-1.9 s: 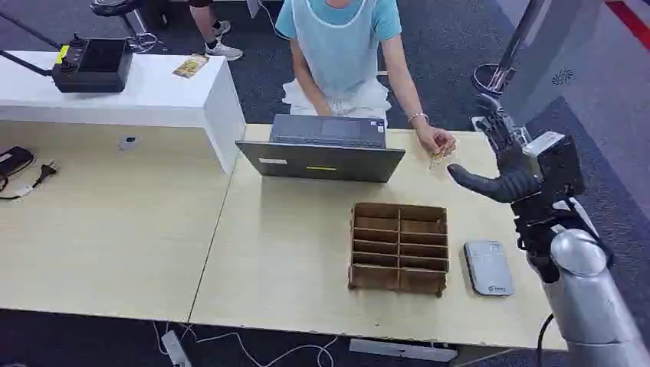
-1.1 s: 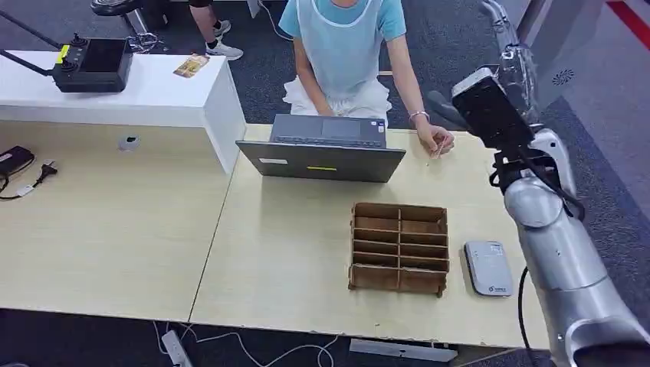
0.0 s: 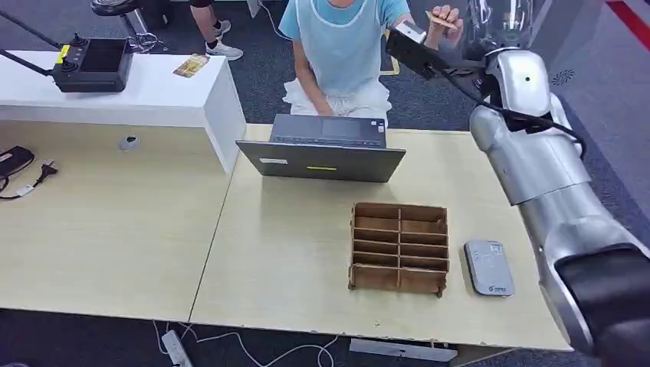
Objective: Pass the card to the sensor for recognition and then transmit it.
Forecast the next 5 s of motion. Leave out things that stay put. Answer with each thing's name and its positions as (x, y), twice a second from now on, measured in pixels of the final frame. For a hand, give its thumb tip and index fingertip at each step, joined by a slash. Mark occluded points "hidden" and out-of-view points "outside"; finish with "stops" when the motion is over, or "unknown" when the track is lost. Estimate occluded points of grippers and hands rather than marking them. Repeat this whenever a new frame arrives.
gold printed card: (442, 20) (447, 52) (456, 53) (463, 44) (465, 38) (467, 34) (472, 28) (493, 32) (534, 63) (560, 120) (557, 162)
five-fingered robot hand: (445, 35)/(477, 0) (457, 49)/(477, 0) (462, 56)/(478, 2) (464, 51)/(472, 21) (467, 45)/(472, 25) (474, 35)/(481, 17) (482, 25)/(497, 11) (508, 30)/(527, 18) (552, 62)/(572, 50) (575, 120)/(593, 106) (571, 161)/(587, 146)
human hand on the right: (436, 22)/(445, 12) (439, 50)/(447, 47) (447, 54)/(458, 49) (452, 50)/(462, 40) (450, 49)/(459, 37) (424, 90)/(437, 84) (406, 124)/(416, 127) (407, 131)/(413, 135) stops

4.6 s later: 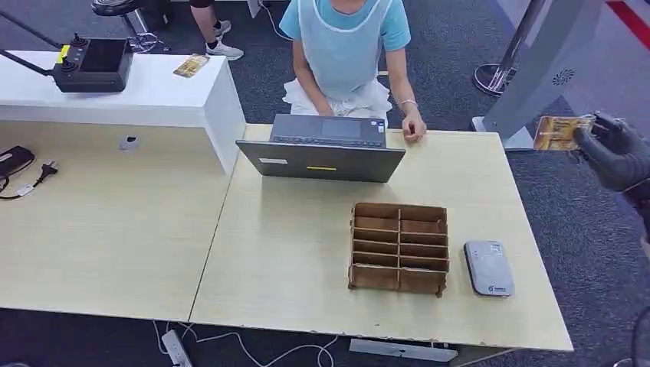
gold printed card: (564, 133) (555, 169) (547, 205) (533, 232) (513, 241) (504, 252) (494, 264) (488, 270) (490, 265) (486, 261) (491, 247)
gray card reader: (489, 268) (489, 268) (489, 268) (489, 268) (489, 268) (487, 268) (484, 268) (482, 267) (481, 266) (477, 264) (475, 264)
five-fingered robot hand: (579, 133)/(596, 119) (570, 168)/(584, 153) (560, 202)/(573, 186) (544, 229)/(555, 213) (523, 237)/(531, 222) (514, 248)/(521, 234) (502, 260)/(510, 246) (496, 265)/(503, 252) (498, 260)/(505, 249) (495, 256)/(502, 246) (500, 242)/(508, 232)

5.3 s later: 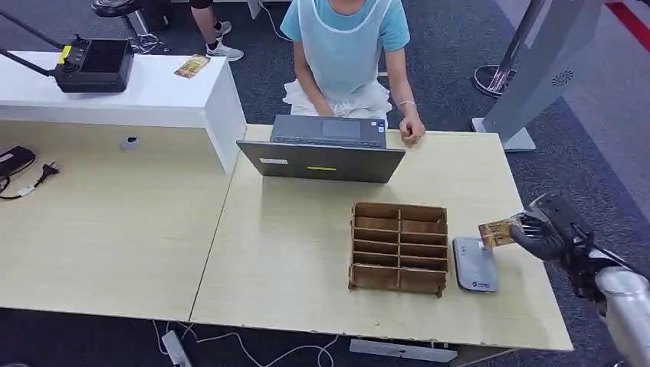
gold printed card: (501, 232) (505, 198) (505, 163) (467, 70) (454, 59) (440, 49) (436, 49) (440, 56) (445, 67) (436, 129) (421, 134)
five-fingered robot hand: (511, 228)/(519, 216) (517, 194)/(526, 181) (518, 158)/(528, 147) (475, 74)/(482, 56) (460, 65)/(464, 45) (446, 56)/(446, 35) (443, 50)/(451, 20) (450, 34)/(480, 0) (468, 33)/(521, 0) (509, 48)/(534, 2) (538, 101)/(541, 51)
human hand on the right: (404, 134)/(411, 139) (404, 134)/(411, 139) (405, 134)/(411, 139) (409, 133)/(415, 137) (416, 103)/(423, 110) (422, 73)/(431, 84) (427, 61)/(436, 73) (430, 61)/(439, 69) (432, 67)/(448, 64) (428, 127)/(427, 141) (420, 130)/(415, 142)

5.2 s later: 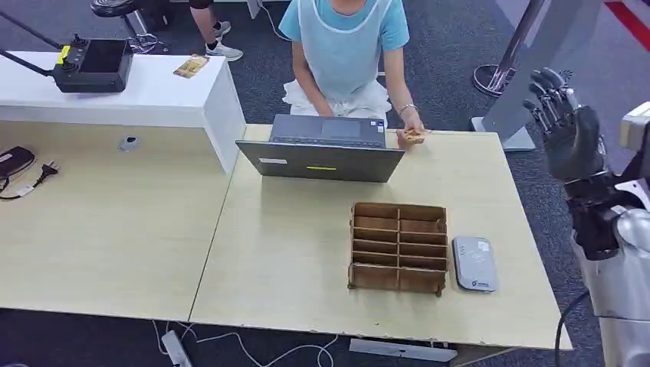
five-fingered robot hand: (549, 122)/(543, 70) (555, 208)/(521, 146) (549, 279)/(513, 195) (523, 286)/(516, 201) (495, 287)/(502, 205) (466, 288)/(488, 209) (452, 289)/(475, 213) (453, 287)/(461, 216) (445, 283)/(445, 214) (439, 283)/(436, 216) (439, 274)/(432, 236)

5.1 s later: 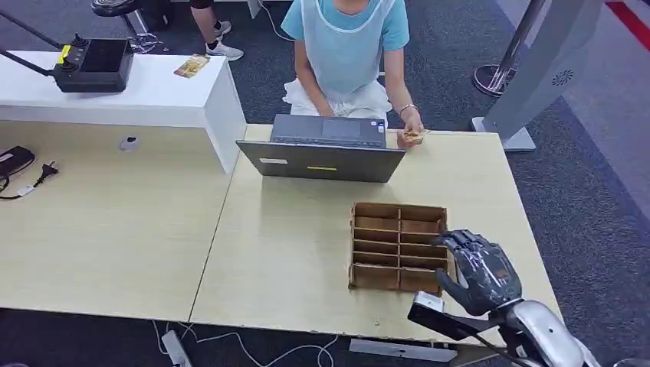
gold printed card: (421, 270) (421, 270) (421, 270) (421, 270) (421, 270) (421, 270) (422, 268) (424, 265) (428, 256) (430, 245) (429, 237)
five-fingered robot hand: (439, 272)/(432, 241) (435, 278)/(428, 246) (427, 283)/(421, 248) (420, 285)/(413, 245) (418, 282)/(411, 253) (419, 280)/(414, 252) (420, 275)/(416, 253) (418, 268)/(415, 258) (421, 258)/(419, 248) (431, 242)/(427, 233) (442, 231)/(430, 224)

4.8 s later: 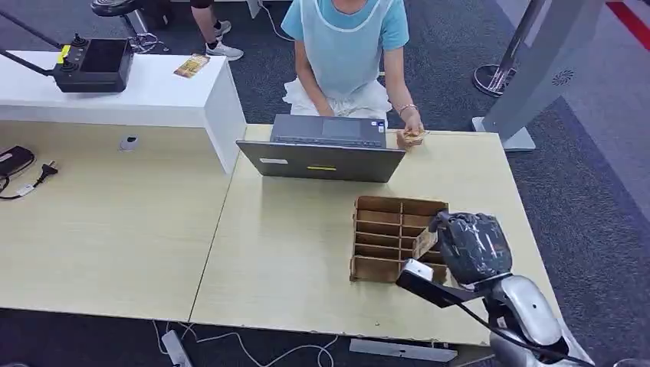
gold printed card: (429, 240) (429, 233) (429, 206) (425, 145) (399, 79) (399, 68) (398, 57) (397, 68) (400, 69) (405, 66) (410, 63)
five-fingered robot hand: (441, 235)/(430, 227) (443, 225)/(432, 220) (446, 199)/(436, 194) (446, 137)/(434, 133) (418, 73)/(408, 63) (415, 64)/(405, 51) (412, 55)/(402, 39) (414, 59)/(411, 40) (423, 55)/(429, 30) (434, 49)/(449, 16) (445, 42)/(469, 3)
human hand on the right: (416, 132)/(410, 142) (411, 136)/(417, 144) (410, 139)/(420, 143) (410, 136)/(418, 141) (412, 126)/(420, 128) (403, 102)/(411, 107) (393, 78)/(402, 85) (388, 78)/(398, 81) (392, 76)/(403, 77) (397, 73)/(409, 71) (403, 70)/(416, 65)

